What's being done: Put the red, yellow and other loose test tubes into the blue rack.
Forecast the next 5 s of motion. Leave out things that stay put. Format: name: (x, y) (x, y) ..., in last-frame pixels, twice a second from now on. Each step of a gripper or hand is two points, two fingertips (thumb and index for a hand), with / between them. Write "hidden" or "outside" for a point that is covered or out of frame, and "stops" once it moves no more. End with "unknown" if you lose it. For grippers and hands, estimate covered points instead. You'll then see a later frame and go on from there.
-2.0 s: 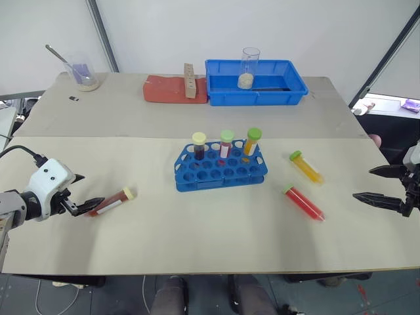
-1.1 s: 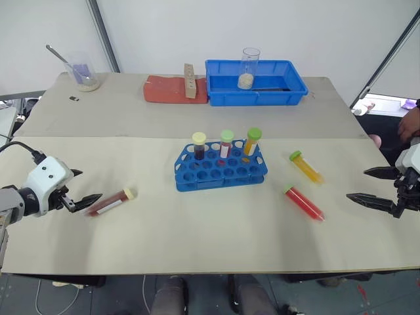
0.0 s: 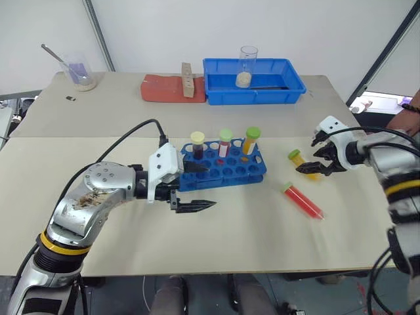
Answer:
yellow test tube with green cap: (306, 167) (306, 167) (299, 167) (312, 151) (272, 150) (257, 152) (259, 148) (257, 152) (257, 156) (256, 164) (256, 164)
left gripper: (217, 203)/(210, 170) (227, 207)/(219, 173) (226, 211)/(219, 177) (219, 204)/(212, 172) (211, 192)/(204, 161) (221, 191)/(213, 159) (221, 194)/(213, 162) (222, 192)/(211, 162) (223, 190)/(211, 161) (222, 195)/(212, 164) (218, 219)/(212, 183)
right gripper: (295, 169)/(312, 155) (294, 172)/(308, 159) (293, 172)/(303, 162) (304, 157)/(316, 147) (261, 154)/(278, 146) (249, 152)/(264, 149) (251, 147)/(266, 146) (248, 151)/(263, 150) (247, 156)/(262, 155) (260, 182)/(282, 173) (285, 200)/(299, 191)
human hand with bead bracelet: (393, 133)/(385, 131) (373, 98)/(365, 106) (387, 128)/(380, 133) (387, 127)/(379, 129) (374, 103)/(367, 112) (397, 131)/(390, 138) (385, 115)/(379, 123) (388, 122)/(381, 131) (388, 124)/(381, 133) (384, 108)/(377, 116) (394, 125)/(386, 134)

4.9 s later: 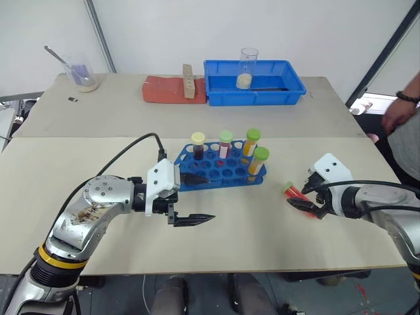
red test tube with light green cap: (304, 202) (295, 205) (266, 207) (224, 161) (227, 156) (227, 158) (227, 159) (227, 162) (228, 165) stops
brown test tube with cream cap: hidden hidden hidden hidden hidden hidden hidden hidden (106, 203) (108, 201) (120, 195)
left gripper: (216, 217)/(210, 181) (219, 222)/(214, 186) (203, 209)/(195, 177) (193, 194)/(182, 163) (194, 198)/(186, 167) (196, 199)/(188, 168) (185, 201)/(176, 171) (156, 207)/(147, 179) (126, 213)/(117, 187) (122, 205)/(116, 190) (135, 195)/(132, 186)
right gripper: (286, 199)/(301, 191) (278, 202)/(288, 191) (250, 206)/(260, 193) (214, 149)/(232, 145) (218, 145)/(234, 144) (217, 146)/(233, 145) (216, 158)/(230, 153) (212, 186)/(222, 172) (208, 214)/(214, 191) (209, 221)/(215, 195) (222, 217)/(227, 192)
human hand with bead bracelet: (395, 126)/(387, 135) (387, 119)/(381, 129) (371, 105)/(365, 114) (392, 127)/(384, 137) (375, 99)/(369, 108) (389, 123)/(381, 133) (388, 123)/(381, 133) (386, 122)/(379, 132) (384, 120)/(377, 131) (376, 111)/(368, 120) (395, 130)/(387, 140)

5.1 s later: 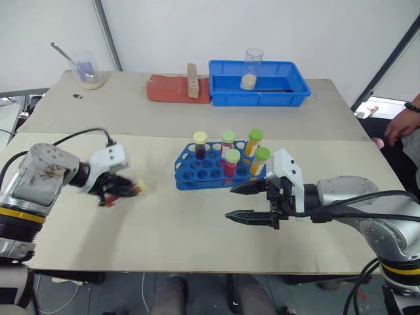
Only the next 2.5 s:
brown test tube with cream cap: (123, 193) (191, 152) (204, 153) (209, 154) (199, 164) (201, 167)
left gripper: (138, 193)/(136, 184) (203, 149)/(193, 140) (215, 149)/(207, 143) (219, 151)/(210, 144) (216, 159)/(196, 147) (188, 176)/(171, 154)
right gripper: (224, 215)/(230, 191) (241, 217)/(247, 191) (248, 215)/(255, 189) (250, 216)/(259, 191) (251, 211)/(262, 186) (264, 197)/(275, 174)
human hand with bead bracelet: (400, 136)/(392, 146) (381, 111)/(374, 120) (386, 120)/(378, 129) (390, 123)/(383, 133) (376, 108)/(369, 117) (394, 133)/(387, 142)

